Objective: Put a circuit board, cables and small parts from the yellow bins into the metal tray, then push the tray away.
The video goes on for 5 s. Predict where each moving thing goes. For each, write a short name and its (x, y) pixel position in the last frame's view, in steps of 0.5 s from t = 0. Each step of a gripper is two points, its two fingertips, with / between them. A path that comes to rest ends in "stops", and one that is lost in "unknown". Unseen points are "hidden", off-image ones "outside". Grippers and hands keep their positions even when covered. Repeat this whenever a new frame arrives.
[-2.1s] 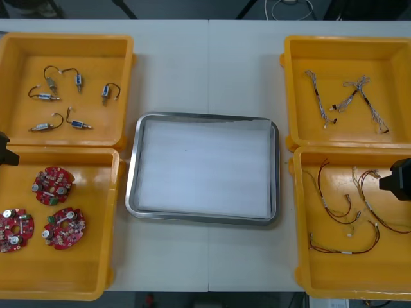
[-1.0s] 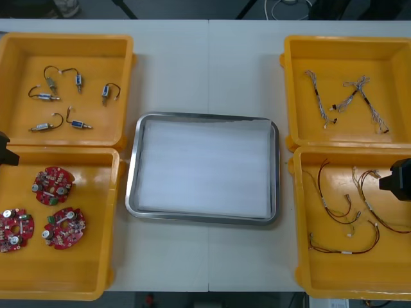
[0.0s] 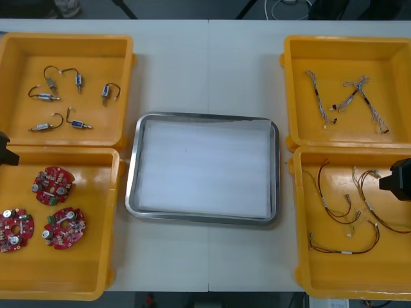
robot's left gripper: (18, 162)/outside (18, 162)/outside (18, 162)/outside (17, 163)/outside (19, 166)/outside (12, 179)/outside (9, 194)/outside (15, 200)/outside (21, 204)/outside (19, 209)/outside (21, 213)/outside
robot's right gripper: (379, 185)/(405, 189) (379, 185)/(405, 189) (379, 185)/(405, 189) (379, 185)/(405, 189) (388, 183)/outside (395, 195)/outside (395, 210)/outside (370, 207)/(391, 205) (361, 210)/(381, 207) (363, 211)/(376, 209) (371, 211)/(372, 211)

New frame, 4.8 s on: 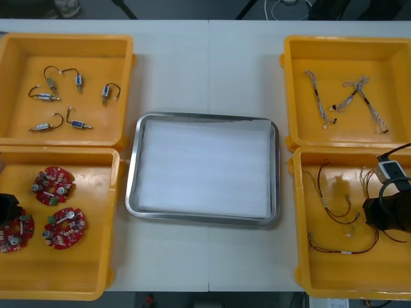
red circuit board: (13, 230) (12, 231) (6, 231) (9, 230) (38, 206) (67, 182) (111, 179) (152, 183) (161, 184) (166, 185) (166, 185)
red, black and yellow cable: (376, 205) (390, 203) (404, 189) (405, 176) (398, 173) (392, 170) (390, 169) (389, 169) (389, 169) (389, 169) (384, 169)
robot's left gripper: (20, 211)/outside (15, 213)/(3, 213) (13, 214)/(6, 213) (5, 216)/outside (10, 188)/(3, 186) (71, 164)/(64, 163) (127, 160)/(121, 157) (163, 167)/(157, 164) (172, 169)/(167, 167) (178, 172)/(160, 164) (170, 165)/(151, 157)
robot's right gripper: (369, 211)/(369, 210) (388, 209)/(389, 209) (408, 201)/(409, 201) (408, 178)/(408, 178) (396, 174)/(396, 174) (393, 176)/(393, 176) (392, 177)/(392, 177) (391, 177)/(391, 177) (391, 177)/(391, 177) (391, 177)/(391, 177) (386, 176)/(386, 176)

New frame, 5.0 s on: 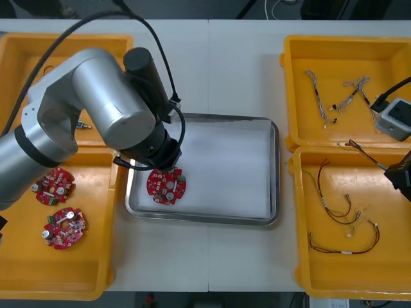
red, black and yellow cable: (384, 169) (334, 162) (275, 154) (232, 169) (231, 176) (231, 183) stops
robot's left gripper: (170, 165)/(151, 157) (146, 134)/(124, 129) (101, 110)/(78, 110) (78, 103)/(54, 107) (68, 100)/(45, 106) (58, 104)/(36, 112) (51, 109)/(31, 119) (47, 118)/(29, 129) (50, 123)/(32, 133) (53, 124)/(37, 134) (50, 126)/(45, 129)
robot's right gripper: (386, 176)/(386, 176) (338, 166)/(338, 166) (279, 155)/(279, 154) (239, 168)/(239, 168) (230, 175)/(230, 175) (230, 193)/(230, 193) (224, 205)/(228, 185) (231, 192)/(235, 170) (241, 155)/(250, 133) (282, 110)/(299, 92) (356, 88)/(379, 79)

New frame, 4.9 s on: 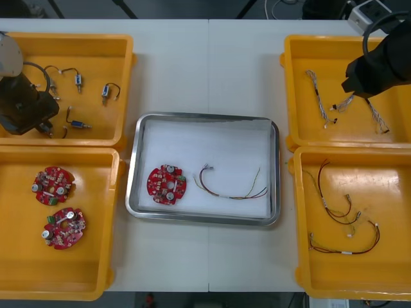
small solenoid with wire: (48, 130) (49, 122) (65, 112) (89, 108) (137, 127) (153, 142) (158, 147) (157, 146) (155, 147) stops
grey twisted cable: (369, 105) (369, 105) (369, 105) (369, 105) (369, 105) (369, 105) (369, 106) (375, 96) (383, 77) (387, 61) (370, 59)
robot's left gripper: (50, 127)/(45, 130) (51, 118)/(46, 121) (57, 103)/(51, 105) (93, 101)/(86, 102) (146, 121)/(140, 120) (158, 138)/(153, 137) (162, 142)/(157, 141) (169, 144)/(150, 142) (173, 143)/(152, 141) (143, 100)/(120, 107) (82, 75)/(62, 88)
robot's right gripper: (345, 89)/(367, 77) (373, 97)/(397, 93) (378, 91)/(400, 87) (369, 101)/(389, 99) (365, 107)/(384, 106) (361, 108)/(380, 108) (369, 108)/(369, 108) (386, 96)/(386, 96) (397, 83)/(397, 83) (391, 59)/(392, 59) (375, 64)/(375, 64)

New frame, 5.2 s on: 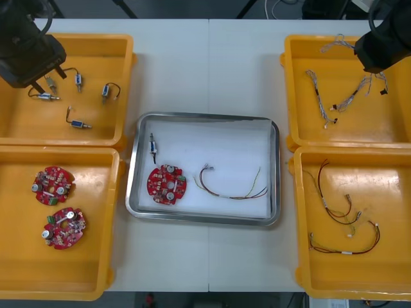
grey twisted cable: (362, 60) (293, 74) (244, 120) (226, 139) (231, 151) stops
small solenoid with wire: (44, 96) (44, 96) (44, 96) (44, 96) (44, 96) (44, 96) (44, 96) (46, 95) (48, 96) (58, 103) (58, 103)
small solenoid with wire: (51, 81) (51, 81) (51, 81) (51, 81) (51, 81) (51, 81) (51, 81) (52, 80) (58, 76) stops
robot's left gripper: (63, 78)/(45, 91) (48, 76)/(32, 90) (37, 82)/(22, 95) (48, 85)/(33, 98) (50, 86)/(35, 97) (50, 88)/(35, 100) (51, 89)/(36, 100) (50, 91)/(42, 97) (49, 93)/(46, 96) (53, 96)/(53, 96) (60, 86)/(60, 86)
robot's right gripper: (365, 61)/(365, 61) (296, 76)/(296, 75) (250, 117)/(251, 117) (224, 136)/(224, 136) (231, 147)/(231, 147) (230, 159)/(231, 139) (239, 158)/(241, 137) (267, 143)/(275, 122) (310, 121)/(330, 107) (351, 138)/(376, 133) (374, 165)/(399, 166)

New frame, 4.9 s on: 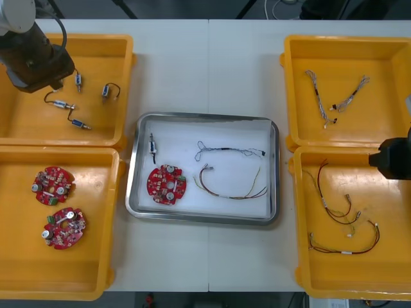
small solenoid with wire: (58, 76) (58, 76) (58, 76) (58, 76) (58, 76) (58, 76) hidden hidden hidden (79, 67) (124, 93)
robot's left gripper: (60, 87)/(60, 87) (63, 82)/(54, 87) (59, 75)/(41, 87) (57, 66)/(42, 79) (57, 65)/(39, 73) (60, 73)/(43, 79) (68, 78)/(52, 84) (62, 81)/(58, 83) (63, 78)/(58, 80) (85, 69)/(79, 70) (131, 95)/(125, 96)
robot's right gripper: (369, 161)/(394, 162) (385, 172)/outside (385, 178)/outside stops

